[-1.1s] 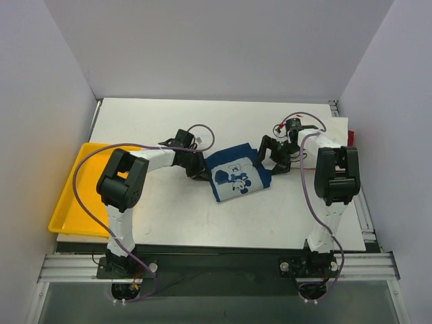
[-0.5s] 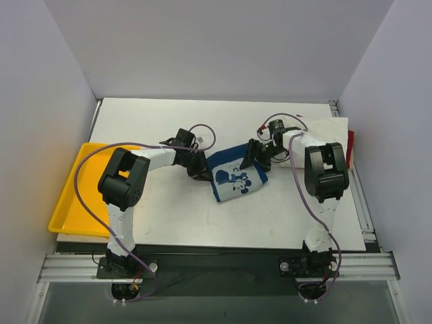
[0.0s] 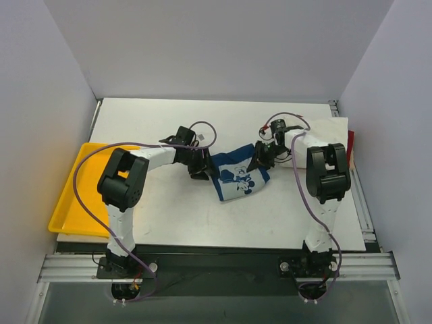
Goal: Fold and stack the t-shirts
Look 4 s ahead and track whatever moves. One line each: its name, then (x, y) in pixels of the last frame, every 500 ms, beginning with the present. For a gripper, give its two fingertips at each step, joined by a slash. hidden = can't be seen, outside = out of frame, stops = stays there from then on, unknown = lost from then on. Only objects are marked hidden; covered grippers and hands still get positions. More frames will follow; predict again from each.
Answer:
blue cartoon-print t-shirt: (240, 172) (261, 156) (275, 138) (295, 130) (309, 135) (315, 143) stops
robot's left gripper: (208, 178)/(217, 175) (198, 183)/(207, 179) (196, 187)/(205, 182) (196, 188)/(205, 183) (193, 188)/(203, 184) (190, 182)/(200, 178) (183, 158)/(194, 154) (170, 157)/(182, 152) (155, 165)/(169, 160)
robot's right gripper: (249, 171)/(252, 172) (268, 148)/(271, 149) (279, 127)/(282, 128) (302, 120)/(305, 121) (322, 129)/(326, 131) (322, 136)/(345, 145) (329, 134)/(355, 146) (278, 159)/(304, 164) (256, 182)/(280, 183)

